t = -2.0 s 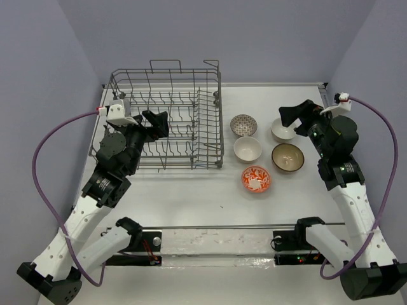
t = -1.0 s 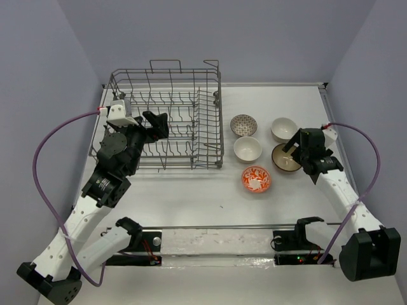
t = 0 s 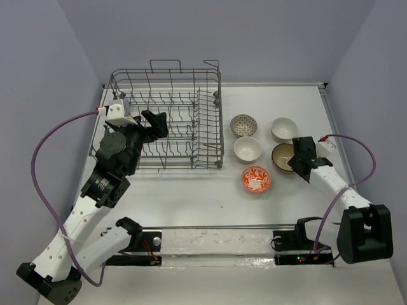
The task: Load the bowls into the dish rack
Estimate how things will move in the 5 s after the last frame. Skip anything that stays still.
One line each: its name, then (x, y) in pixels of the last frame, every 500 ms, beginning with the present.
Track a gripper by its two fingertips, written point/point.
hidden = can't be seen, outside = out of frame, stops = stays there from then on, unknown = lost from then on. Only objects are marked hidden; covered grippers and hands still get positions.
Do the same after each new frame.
brown glazed bowl: (287, 158) (287, 158) (286, 159) (287, 141) (242, 111) (206, 102) (188, 107) (186, 109) (184, 110) (180, 110) (174, 106)
robot's left gripper: (141, 116)/(164, 112) (141, 116)/(164, 112) (144, 116)/(167, 113) (150, 111)/(174, 109) (164, 102)/(188, 100) (160, 100)/(183, 98) (162, 106)/(181, 104) (169, 109)/(171, 108) (168, 110)/(171, 109) (164, 110)/(166, 110) (161, 111)/(163, 111)
robot's right gripper: (296, 164)/(304, 171) (296, 166)/(298, 169) (298, 168)/(298, 168) (299, 150)/(300, 150) (262, 109)/(262, 109) (220, 98)/(220, 98) (204, 102)/(204, 102) (202, 102)/(202, 102) (201, 102)/(201, 102) (192, 99)/(199, 98) (190, 95)/(205, 93)

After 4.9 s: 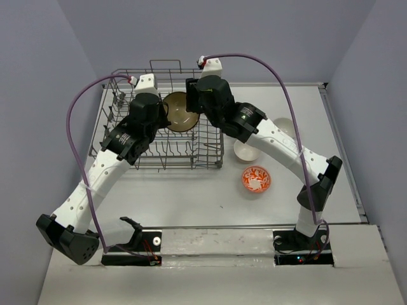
brown glazed bowl: (180, 112) (151, 81) (131, 70) (113, 66) (112, 81) (114, 86) (115, 90) (120, 93) (121, 93) stops
robot's left gripper: (162, 112)/(164, 111) (132, 84)/(134, 83) (110, 58)/(112, 58) (98, 67)/(100, 67) (101, 77)/(102, 77) (102, 81)/(104, 82) (107, 86)/(109, 86) (114, 86)/(115, 87) (116, 87)/(117, 87) stops
robot's right gripper: (187, 95)/(201, 93) (229, 92)/(247, 93) (238, 128)/(256, 128) (237, 148)/(253, 146) (234, 147)/(250, 146) (232, 148)/(248, 147) (229, 150)/(245, 148) (227, 151)/(243, 149) (226, 151)/(242, 149) (222, 153)/(238, 150) (219, 153)/(235, 150)

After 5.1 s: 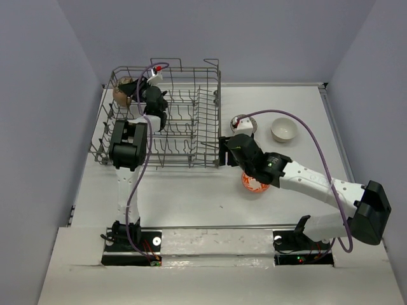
brown glazed bowl: (124, 91) (127, 101) stops
robot's left gripper: (119, 87)/(121, 88) (119, 92)/(124, 95) (117, 88)/(125, 94) (120, 85)/(131, 92) (120, 69)/(135, 73) (125, 46)/(150, 43) (141, 90)/(168, 88) (148, 117)/(174, 115) stops
robot's right gripper: (219, 153)/(235, 150) (218, 153)/(234, 151) (218, 153)/(234, 151) (218, 153)/(234, 150) (220, 151)/(236, 149) (224, 141)/(242, 140) (266, 124)/(286, 131) (282, 133)/(299, 143) (290, 136)/(302, 146) (289, 131)/(299, 139) (291, 135)/(297, 140)

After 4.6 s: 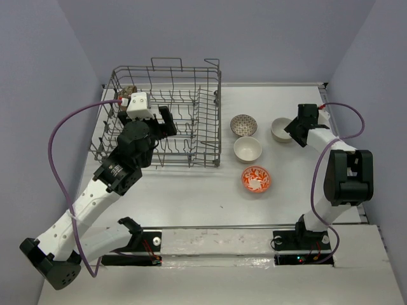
white bowl with orange flower: (284, 130) (284, 123) (283, 116) (278, 109) (225, 96) (200, 107) (194, 106) (193, 106) (192, 106) (190, 104) (177, 86)
robot's left gripper: (145, 116)/(171, 114) (148, 117)/(173, 115) (149, 117)/(174, 116) (150, 114)/(175, 112) (154, 100)/(180, 98) (162, 101)/(187, 100) (166, 107)/(187, 106) (174, 106)/(184, 106) (178, 105)/(181, 105) (177, 107)/(179, 107) (168, 89)/(171, 89)
robot's right gripper: (290, 131)/(299, 140) (291, 136)/(296, 141) (292, 138)/(293, 139) (287, 115)/(287, 116) (230, 95)/(231, 95) (213, 104)/(213, 104) (206, 102)/(207, 102) (208, 102)/(208, 102) (206, 100)/(207, 100) (201, 99)/(210, 98) (202, 95)/(214, 95)

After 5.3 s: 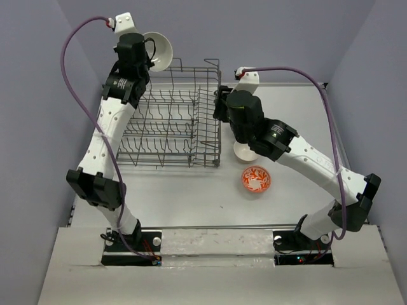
white bowl with orange flower: (155, 52) (145, 56) (138, 63) (140, 74) (140, 81) (140, 84) (141, 88) (141, 90) stops
robot's left gripper: (139, 56)/(141, 55) (131, 60)/(133, 60) (127, 61)/(128, 61) (130, 73)/(131, 73) (131, 77)/(132, 78) (131, 80)/(132, 81) (131, 81)/(132, 82) (133, 84)/(133, 85) stops
robot's right gripper: (217, 100)/(229, 100) (214, 118)/(227, 117) (209, 124)/(221, 123) (210, 128)/(222, 127) (210, 129)/(222, 128) (209, 130)/(221, 128) stops

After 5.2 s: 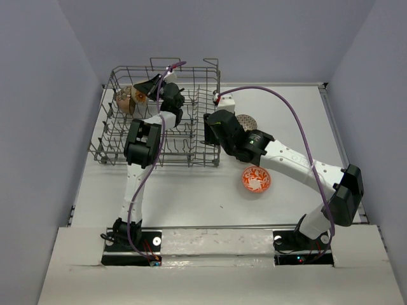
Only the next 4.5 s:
robot's left gripper: (134, 86)/(134, 87) (134, 87)/(136, 88) (132, 84)/(138, 91) (132, 84)/(139, 92) (132, 85)/(141, 94) (132, 84)/(144, 94) (142, 80)/(157, 89) (148, 72)/(168, 78) (162, 65)/(187, 65) (144, 109)/(170, 108)
robot's right gripper: (206, 131)/(218, 129) (206, 131)/(218, 129) (206, 131)/(219, 129) (206, 131)/(219, 129) (206, 131)/(219, 128) (206, 131)/(219, 128) (207, 131)/(219, 128) (208, 129)/(220, 127) (234, 107)/(251, 108) (268, 133)/(282, 137)

